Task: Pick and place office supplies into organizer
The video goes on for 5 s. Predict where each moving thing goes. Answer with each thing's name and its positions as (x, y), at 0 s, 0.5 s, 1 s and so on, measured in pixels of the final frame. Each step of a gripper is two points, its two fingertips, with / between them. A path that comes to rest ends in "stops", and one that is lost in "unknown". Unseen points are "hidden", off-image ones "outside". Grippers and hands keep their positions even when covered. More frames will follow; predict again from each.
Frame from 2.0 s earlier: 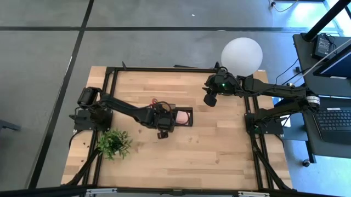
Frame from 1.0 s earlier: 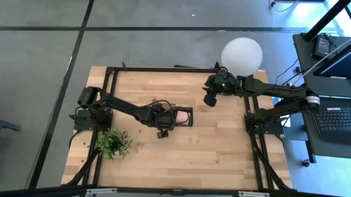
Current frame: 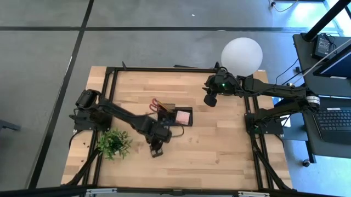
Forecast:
small potted plant: (114, 144) (112, 144) (110, 143) (108, 142) stops
robot's left gripper: (156, 144)/(157, 148) (140, 148)/(138, 153) (133, 144)/(130, 149) (137, 146)/(134, 150) (137, 148)/(133, 152) (138, 148)/(134, 152) (137, 147)/(133, 150) (139, 144)/(136, 148) (140, 144)/(137, 148) (138, 150)/(134, 153) (139, 149)/(135, 153)

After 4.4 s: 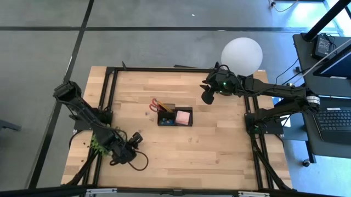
robot's left gripper: (139, 149)/(135, 153) (139, 149)/(135, 152) (138, 149)/(134, 153) (139, 149)/(135, 153) (139, 150)/(135, 153) (138, 149)/(134, 152) (138, 150)/(135, 152) (139, 150)/(136, 152) (137, 152)/(135, 153) (139, 149)/(138, 151) (156, 136)/(155, 138)

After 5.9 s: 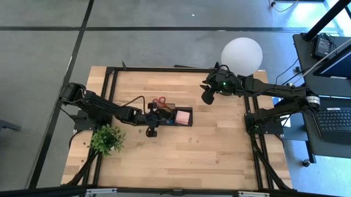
robot's left gripper: (163, 118)/(163, 120) (163, 119)/(163, 121) (164, 118)/(164, 121) (164, 117)/(164, 121) (150, 111)/(150, 114) (142, 104)/(143, 106) (141, 100)/(142, 103) stops
robot's right gripper: (200, 86)/(202, 82) (200, 86)/(202, 82) (200, 86)/(202, 82) (197, 91)/(199, 87) (191, 95)/(191, 91) (194, 123)/(193, 113) (195, 140)/(191, 132) (193, 143)/(189, 134) (192, 144)/(187, 136) stops

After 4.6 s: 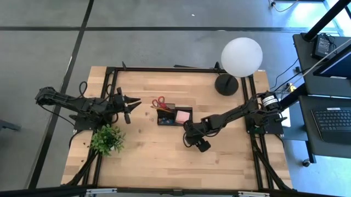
robot's right gripper: (191, 143)/(186, 136) (191, 143)/(188, 139) (192, 143)/(190, 141) (191, 143)/(190, 141) (178, 132)/(177, 129) (166, 121)/(166, 118) (167, 122)/(167, 119) (169, 122)/(169, 120) (169, 121)/(169, 119) stops

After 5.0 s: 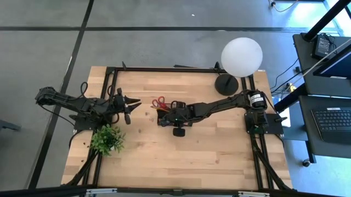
robot's right gripper: (172, 122)/(172, 118) (186, 134)/(185, 130) (199, 142)/(198, 138) (218, 157)/(216, 153) (219, 164)/(215, 157) (219, 164)/(215, 158) (220, 165)/(216, 160) (220, 164)/(215, 159) (218, 164)/(216, 161) (218, 163)/(217, 161) (211, 153)/(209, 151)

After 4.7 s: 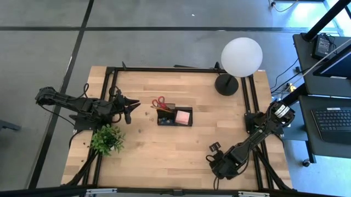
robot's left gripper: (140, 101)/(141, 103) (140, 101)/(141, 104) (140, 101)/(141, 104) (140, 101)/(141, 104) (140, 101)/(140, 104) (140, 101)/(140, 104) (140, 101)/(140, 104) (140, 101)/(140, 104) (140, 103)/(141, 105) (143, 106)/(144, 111) (144, 110)/(144, 116)
robot's right gripper: (217, 162)/(216, 160) (202, 145)/(202, 143) (175, 124)/(175, 121) (169, 121)/(169, 119) (170, 123)/(170, 121) (170, 119)/(170, 117) (170, 120)/(170, 117) (170, 120)/(170, 117) (175, 118)/(176, 115) (195, 109)/(195, 106) (199, 103)/(200, 99)

